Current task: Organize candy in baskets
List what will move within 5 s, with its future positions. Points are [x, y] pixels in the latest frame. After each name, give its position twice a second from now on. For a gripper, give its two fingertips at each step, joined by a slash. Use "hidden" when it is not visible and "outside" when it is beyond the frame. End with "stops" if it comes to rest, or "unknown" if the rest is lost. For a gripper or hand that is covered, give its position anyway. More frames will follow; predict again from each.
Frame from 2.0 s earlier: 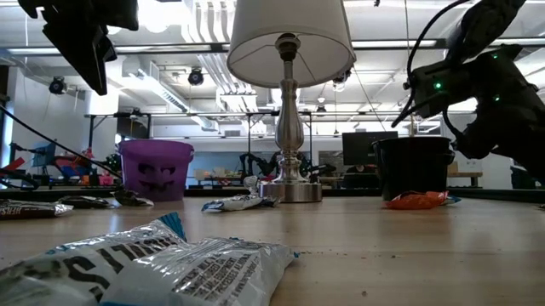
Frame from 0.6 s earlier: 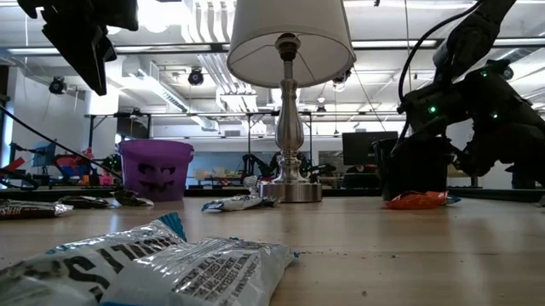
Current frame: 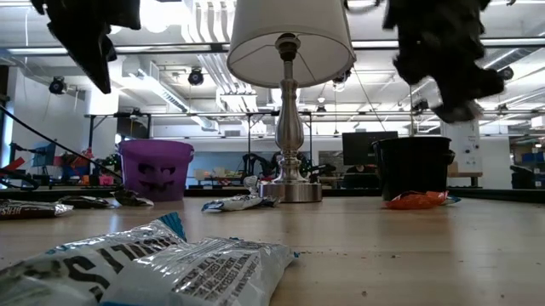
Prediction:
dark brown candy bar: [456, 111] [375, 45] [302, 11] hidden hidden hidden hidden hidden hidden hidden hidden
robot's left gripper: [107, 92]/[103, 87] [137, 67]/[133, 56] outside outside outside outside outside outside outside outside outside
robot's right gripper: [454, 115]/[454, 115] [369, 46]/[369, 46] [300, 12]/[300, 13] outside outside outside outside outside outside outside outside

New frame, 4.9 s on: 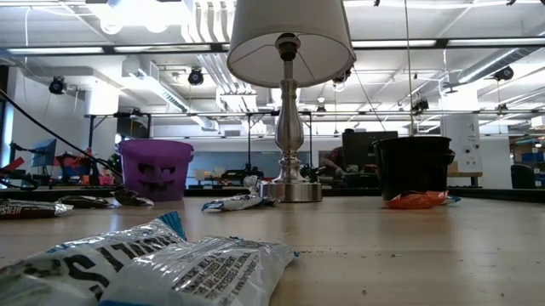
dark brown candy bar: hidden hidden hidden hidden [164, 63] [153, 88] [150, 114] [155, 132] hidden hidden hidden
robot's left gripper: outside outside outside [184, 1]/[184, 0] [170, 55]/[170, 55] [161, 77]/[161, 77] [157, 111]/[157, 111] [159, 135]/[159, 135] [154, 129]/[156, 128] [155, 108]/[157, 104] [155, 110]/[157, 106]
robot's right gripper: outside outside outside outside [319, 14]/[323, 28] [364, 43]/[364, 50] [403, 81]/[401, 83] [418, 81]/[416, 84] [434, 107]/[430, 109] [441, 150]/[436, 151] [436, 187]/[429, 188]

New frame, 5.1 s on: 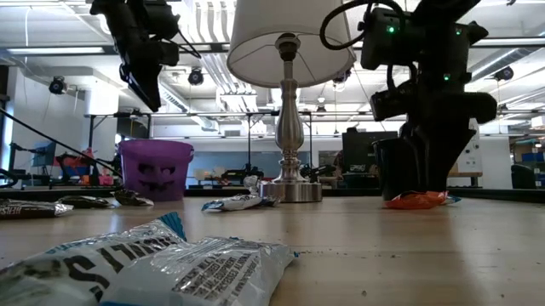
orange candy packet: [416, 201] [416, 201] [416, 201] [416, 200] [416, 191] [417, 149] [423, 131] [426, 129] [418, 135] hidden hidden
robot's left gripper: [155, 110]/[157, 106] [155, 110]/[157, 106] [155, 110]/[157, 106] [155, 110]/[157, 106] [155, 110]/[157, 106] [153, 110]/[155, 107] [153, 110]/[154, 107] [153, 110]/[154, 107] [146, 112]/[147, 109] [139, 113]/[140, 110] [129, 115]/[132, 110]
robot's right gripper: [433, 189]/[425, 188] [424, 188]/[412, 186] [431, 201]/[418, 198] [431, 213]/[420, 208] [429, 212]/[428, 211] [426, 163]/[425, 163] [444, 128]/[444, 128] [425, 133]/[425, 133] [422, 139]/[422, 139] [414, 129]/[417, 128] [413, 129]/[416, 127]

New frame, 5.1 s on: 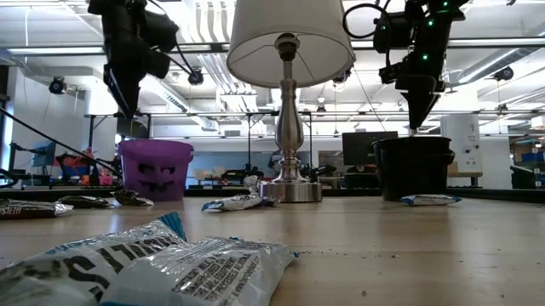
dark brown candy bar: [133, 199] [133, 199] [133, 199] [133, 199] [133, 199] [136, 199] [137, 199] [137, 199] [136, 199] [141, 178] [147, 151]
robot's left gripper: [129, 117]/[132, 111] [133, 110]/[128, 98] [122, 120]/[107, 108] [130, 133]/[114, 124] [135, 150]/[117, 145] [123, 191]/[102, 190] [137, 182]/[117, 181] [145, 194]/[127, 194] [141, 199]/[128, 199] [139, 190]/[139, 190] [165, 137]/[165, 137]

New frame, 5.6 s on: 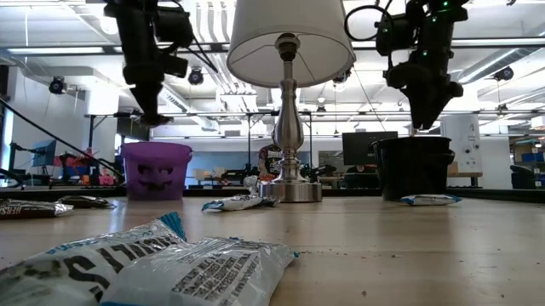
dark brown candy bar: [155, 120] [141, 124] hidden hidden hidden hidden hidden hidden hidden hidden hidden
robot's left gripper: [154, 122]/[154, 122] [141, 125]/[141, 125] [140, 124]/[142, 126] [157, 121]/[159, 119] [157, 93]/[158, 88] [152, 77]/[152, 72] [149, 78]/[148, 73] [149, 78]/[147, 73] [147, 78]/[146, 74] [143, 80]/[142, 75] [142, 81]/[143, 75]
robot's right gripper: [417, 128]/[425, 130] [420, 129]/[427, 130] [420, 129]/[428, 130] [405, 94]/[413, 104] [422, 70]/[434, 82] [438, 43]/[459, 57] [489, 104]/[520, 114] outside outside outside outside

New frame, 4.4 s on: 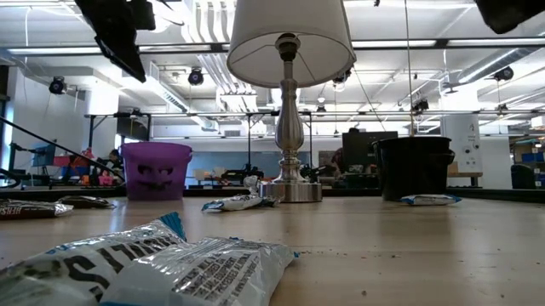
orange candy packet: hidden hidden hidden hidden hidden hidden [541, 119] [461, 93] [423, 91] [420, 106] [413, 119]
robot's left gripper: [143, 80]/[142, 75] [142, 81]/[143, 75] [142, 81]/[144, 75] [142, 81]/[144, 75] [141, 81]/[144, 75] [141, 81]/[144, 75] [138, 82]/[140, 76] [133, 84]/[135, 78] [138, 88]/[138, 82] [142, 100]/[143, 95] [158, 79]/[161, 73]
robot's right gripper: outside outside outside outside outside outside outside [466, 88]/[466, 88] [418, 96]/[418, 96] [428, 112]/[428, 112] [423, 124]/[423, 124]

